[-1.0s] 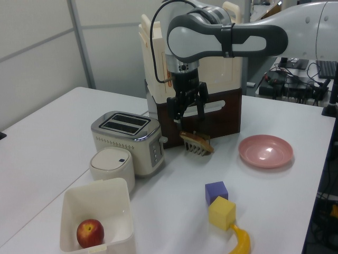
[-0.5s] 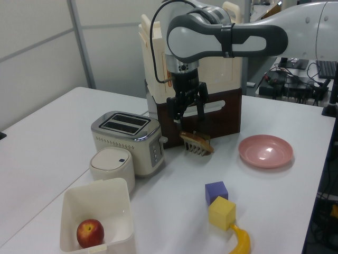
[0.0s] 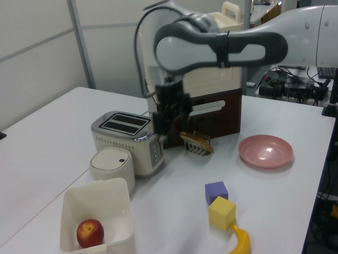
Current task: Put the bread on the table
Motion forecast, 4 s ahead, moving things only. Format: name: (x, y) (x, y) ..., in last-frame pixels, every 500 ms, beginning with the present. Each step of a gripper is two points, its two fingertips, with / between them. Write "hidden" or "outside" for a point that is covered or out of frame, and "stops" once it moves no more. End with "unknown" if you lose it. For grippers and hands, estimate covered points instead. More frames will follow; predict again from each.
orange-topped bread roll: hidden hidden hidden hidden hidden (168, 206) (197, 218) (197, 215) (196, 214)
yellow cube: (222, 213) (222, 213) (222, 213) (222, 213) hidden (222, 213) (225, 211) (231, 208) (231, 208)
gripper: (185, 131)/(168, 146) (166, 186)/(156, 212) (154, 247)/outside outside outside (173, 204)/(171, 209) (198, 153)/(186, 169) (214, 114)/(203, 125) (220, 100)/(206, 111)

